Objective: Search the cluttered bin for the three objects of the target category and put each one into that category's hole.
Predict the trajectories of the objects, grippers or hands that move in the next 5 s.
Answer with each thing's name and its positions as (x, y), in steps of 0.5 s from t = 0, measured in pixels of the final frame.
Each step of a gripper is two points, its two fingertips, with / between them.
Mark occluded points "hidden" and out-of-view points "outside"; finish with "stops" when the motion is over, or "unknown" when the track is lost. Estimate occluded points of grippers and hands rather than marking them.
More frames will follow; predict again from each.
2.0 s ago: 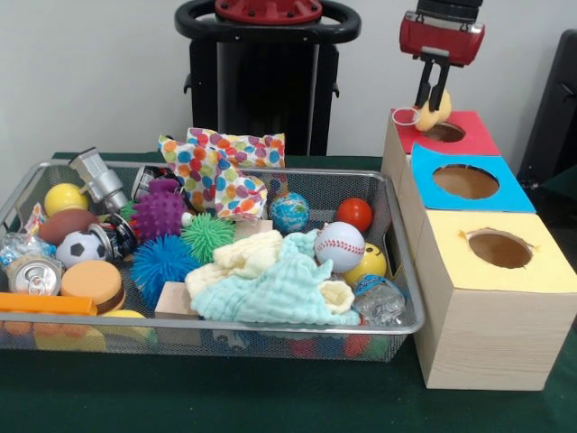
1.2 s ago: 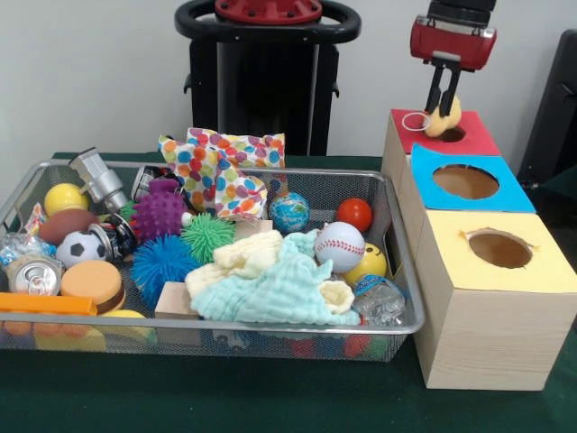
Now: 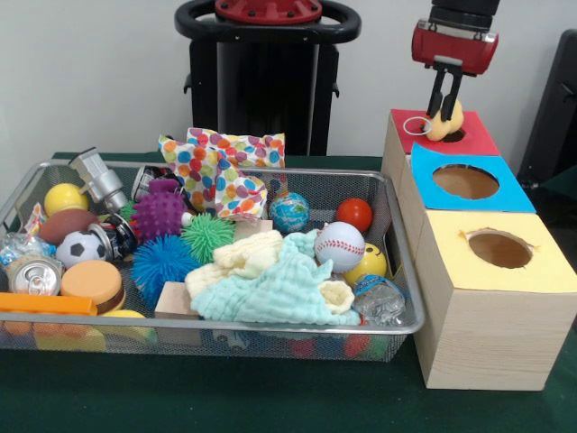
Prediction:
gripper: (430, 119)/(430, 119) (430, 119)/(430, 119) (430, 119)/(430, 119) (430, 119)/(430, 119) (431, 119)/(431, 119) (431, 119)/(431, 119) (430, 120)/(430, 120) (428, 120)/(428, 120) (432, 123)/(420, 120) (451, 128)/(420, 120) (453, 128)/(422, 121)

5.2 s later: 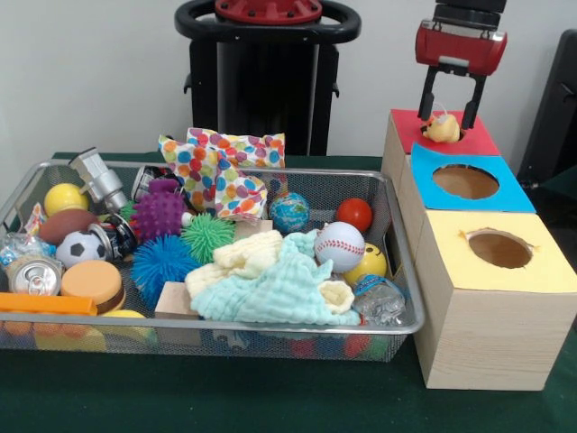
gripper: (451, 127)/(421, 120) (451, 125)/(420, 118) (438, 121)/(438, 121) (440, 120)/(440, 120) (455, 124)/(425, 117) (455, 124)/(425, 117) (460, 112)/(429, 105) (467, 98)/(435, 91) (470, 96)/(438, 90) (477, 97)/(444, 91) (471, 94)/(469, 94)

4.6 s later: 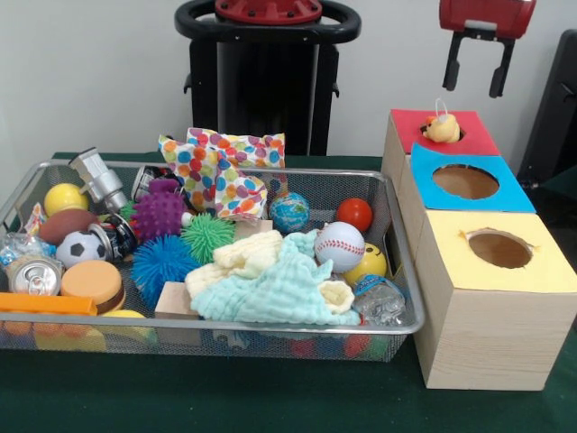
gripper: (479, 97)/(446, 91) (470, 95)/(470, 95) (474, 104)/(474, 104) (462, 106)/(462, 106) (450, 107)/(450, 107) (448, 110)/(448, 110) (440, 125)/(440, 125) (419, 141)/(419, 141) (413, 145)/(413, 145) (413, 144)/(413, 144) (410, 138)/(410, 138)

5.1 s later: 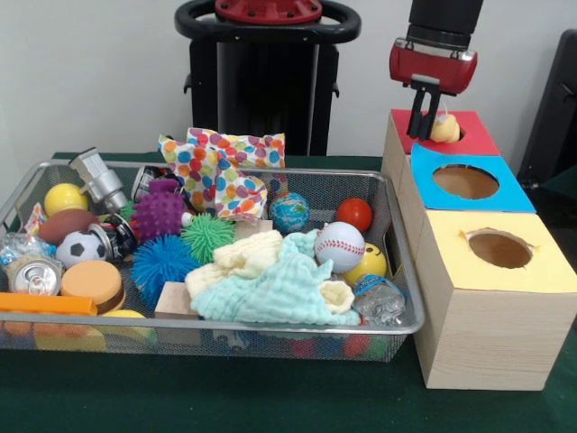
gripper: (410, 138)/(410, 138) (413, 135)/(413, 135) (422, 135)/(422, 135) (427, 135)/(427, 135) (427, 136)/(427, 136) (416, 132)/(416, 132) (413, 132)/(413, 132) (411, 132)/(411, 132) (392, 108)/(392, 108) (382, 76)/(382, 76) (395, 80)/(395, 80)

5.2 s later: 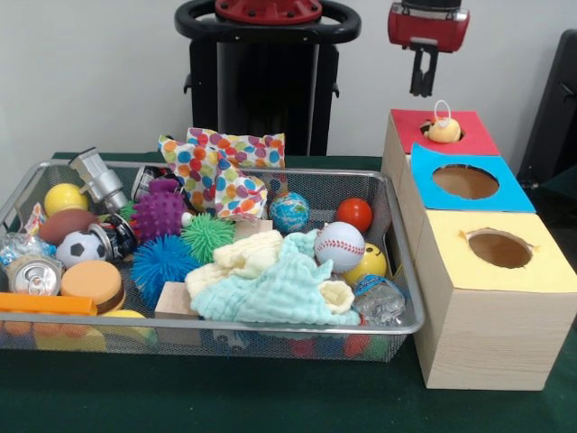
gripper: (416, 96)/(416, 96) (439, 96)/(439, 96) (446, 90)/(446, 90) (456, 91)/(456, 91) (455, 95)/(455, 95) (439, 97)/(439, 97) (436, 90)/(436, 90) (451, 88)/(451, 88) (465, 91)/(465, 91) (466, 107)/(466, 107) (447, 125)/(447, 125)

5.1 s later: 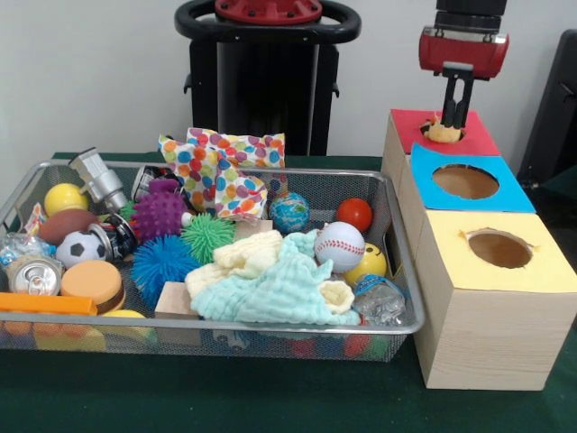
gripper: (444, 128)/(444, 128) (438, 142)/(438, 142) (441, 150)/(441, 150) (440, 150)/(440, 150) (439, 150)/(439, 150) (439, 149)/(439, 149) (433, 145)/(433, 145) (421, 131)/(421, 131) (420, 125)/(420, 125) (420, 123)/(420, 123) (433, 119)/(433, 119)

